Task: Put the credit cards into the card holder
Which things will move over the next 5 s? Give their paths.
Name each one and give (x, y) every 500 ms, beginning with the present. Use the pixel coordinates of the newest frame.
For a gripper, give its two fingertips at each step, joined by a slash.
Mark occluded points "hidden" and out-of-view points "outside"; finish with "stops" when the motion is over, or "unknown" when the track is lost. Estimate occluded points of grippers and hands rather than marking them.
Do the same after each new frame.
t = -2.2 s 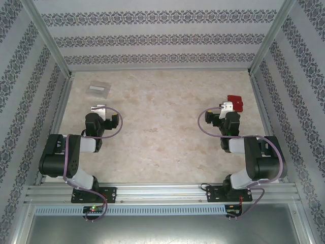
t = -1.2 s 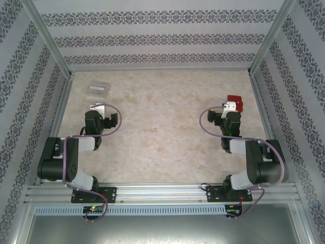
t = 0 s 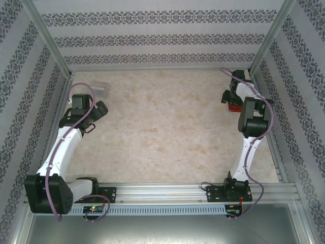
red leather card holder: (235, 103) (235, 103) (236, 105) (234, 107) (234, 107) (231, 107) (214, 112) (201, 113) (194, 115) (186, 120) (179, 125)
robot's left gripper: (86, 118)/(102, 108) (87, 120)/(103, 110) (87, 120)/(103, 110) (88, 121)/(104, 111) (96, 121)/(111, 112) (98, 123)/(112, 115) (101, 126)/(115, 117) (105, 127)/(118, 118) (107, 126)/(119, 118) (122, 123)/(133, 117) (123, 124)/(134, 117)
robot's right gripper: (226, 102)/(237, 104) (229, 103)/(231, 103) (231, 105)/(231, 105) (221, 110)/(221, 110) (230, 104)/(239, 108) (232, 99)/(241, 105) (213, 107)/(221, 113) (202, 111)/(208, 114) (202, 110)/(209, 113) (199, 106)/(207, 110) (181, 113)/(188, 115)

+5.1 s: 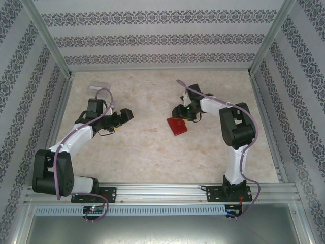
red leather card holder: (177, 126) (172, 132) (163, 138) (152, 142) stops
clear plastic card stand: (99, 89) (99, 89) (99, 89) (99, 89) (99, 89) (99, 89) (99, 89) (100, 89) (102, 90) (114, 94) (144, 101)
robot's left gripper: (122, 124)/(133, 116) (114, 121)/(128, 113) (102, 114)/(117, 106) (90, 104)/(101, 94) (92, 97)/(97, 90) (93, 94)/(95, 90) (93, 93)/(95, 88) (94, 97)/(97, 92) (97, 96)/(98, 96) (106, 100)/(107, 100) (135, 106)/(136, 106)
robot's right gripper: (174, 117)/(182, 119) (169, 123)/(177, 125) (164, 135)/(172, 136) (162, 129)/(170, 130) (173, 124)/(182, 124) (174, 126)/(183, 126) (174, 126)/(183, 126) (173, 125)/(182, 125) (172, 125)/(181, 125) (171, 124)/(180, 124) (182, 118)/(191, 121)

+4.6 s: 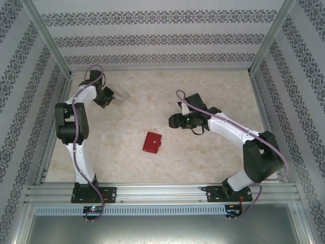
red leather card holder: (152, 142) (152, 142) (152, 142) (152, 142) (153, 142) (154, 142) (155, 141) (156, 138) (155, 136) (153, 137) (152, 137)
clear plastic card stand: (117, 95) (150, 102) (154, 103) stops
robot's left gripper: (111, 101)/(112, 101) (140, 106)/(140, 106) (143, 109)/(150, 107) (131, 120)/(141, 117) (139, 145)/(146, 142) (144, 145)/(150, 143) (148, 144)/(150, 144) (150, 139)/(150, 139) stops
robot's right gripper: (171, 123)/(180, 124) (183, 118)/(192, 121) (182, 121)/(191, 124) (164, 143)/(172, 142) (161, 143)/(166, 142) (159, 142)/(163, 142) (161, 142)/(164, 142) (158, 140)/(165, 141) (154, 134)/(160, 136) (156, 135)/(161, 136) (158, 135)/(158, 135)

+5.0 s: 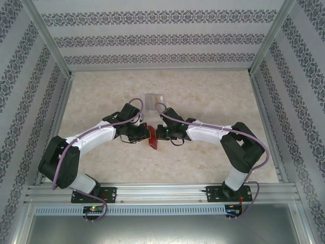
red leather card holder: (152, 137) (152, 140) (153, 140) (152, 139) (151, 139) (153, 139) (157, 140) (160, 140) (159, 139) (156, 139) (156, 139)
robot's left gripper: (149, 137)/(150, 137) (147, 140)/(148, 140) (144, 143)/(155, 141) (139, 137)/(149, 133) (141, 137)/(150, 133) (140, 141)/(148, 138) (139, 142)/(148, 138) (145, 142)/(148, 141) (149, 133)/(149, 133) (146, 130)/(147, 130) (148, 134)/(148, 134)
robot's right gripper: (158, 135)/(158, 135) (170, 139)/(170, 139) (166, 135)/(166, 135) (158, 131)/(158, 131) (155, 128)/(155, 128) (169, 132)/(169, 132) (182, 136)/(182, 136) (184, 139)/(184, 139) (183, 139)/(183, 139) (179, 134)/(183, 136) (170, 134)/(174, 135)

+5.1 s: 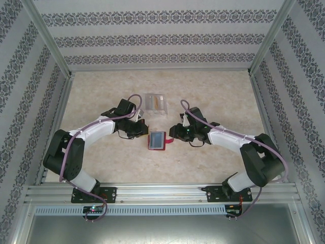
red leather card holder: (156, 139) (155, 140) (155, 140) (155, 140) (155, 140) (155, 140) (155, 140) (153, 140) (152, 140) (148, 140) (145, 141)
robot's right gripper: (170, 134)/(174, 136) (162, 136)/(165, 137) (161, 139)/(164, 140) (159, 140)/(162, 141) (160, 140)/(163, 141) (159, 141)/(163, 142) (159, 141)/(163, 143) (156, 140)/(159, 142) (153, 137)/(156, 140) (149, 136)/(153, 139) (148, 139)/(152, 142)

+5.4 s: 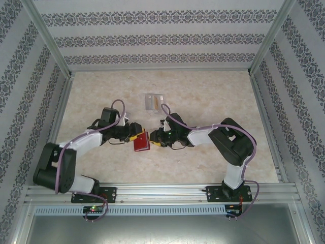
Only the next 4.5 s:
red leather card holder: (142, 141) (142, 140) (142, 140) (143, 140) (150, 143) (150, 143) (151, 142) stops
robot's left gripper: (139, 135)/(144, 131) (124, 141)/(130, 137) (130, 142)/(131, 141) (135, 140)/(135, 140) (147, 136)/(148, 136) (131, 132)/(136, 125) (137, 136)/(142, 131) (143, 138)/(143, 137) (139, 140)/(139, 140) (140, 140)/(140, 140)
robot's right gripper: (149, 140)/(152, 142) (147, 139)/(149, 141) (145, 139)/(149, 141) (141, 139)/(145, 141) (142, 137)/(146, 139) (145, 137)/(150, 139) (147, 135)/(151, 136) (149, 132)/(154, 134) (158, 132)/(163, 135) (158, 138)/(163, 141)

